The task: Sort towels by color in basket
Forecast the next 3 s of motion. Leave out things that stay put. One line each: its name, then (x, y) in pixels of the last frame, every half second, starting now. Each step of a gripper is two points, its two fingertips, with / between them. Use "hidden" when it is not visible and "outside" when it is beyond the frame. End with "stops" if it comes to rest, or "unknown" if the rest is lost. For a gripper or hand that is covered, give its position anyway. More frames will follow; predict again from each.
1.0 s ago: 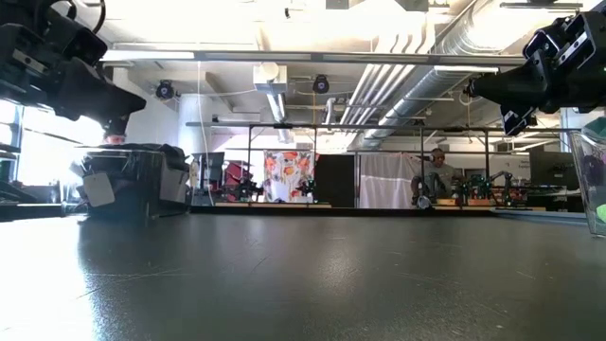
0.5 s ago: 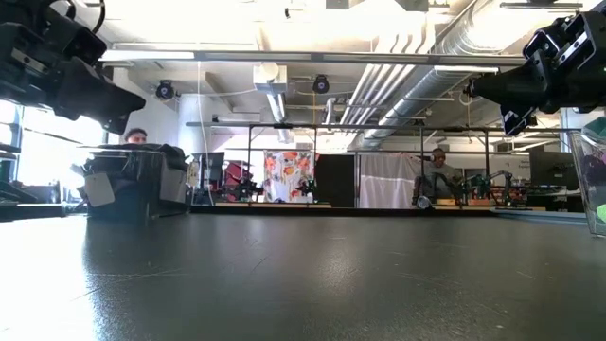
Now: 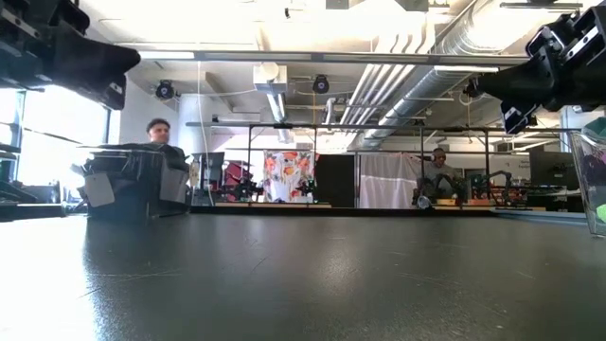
left gripper: (140, 59)/(137, 55) (140, 67)/(137, 63) (145, 71)/(142, 67) stops

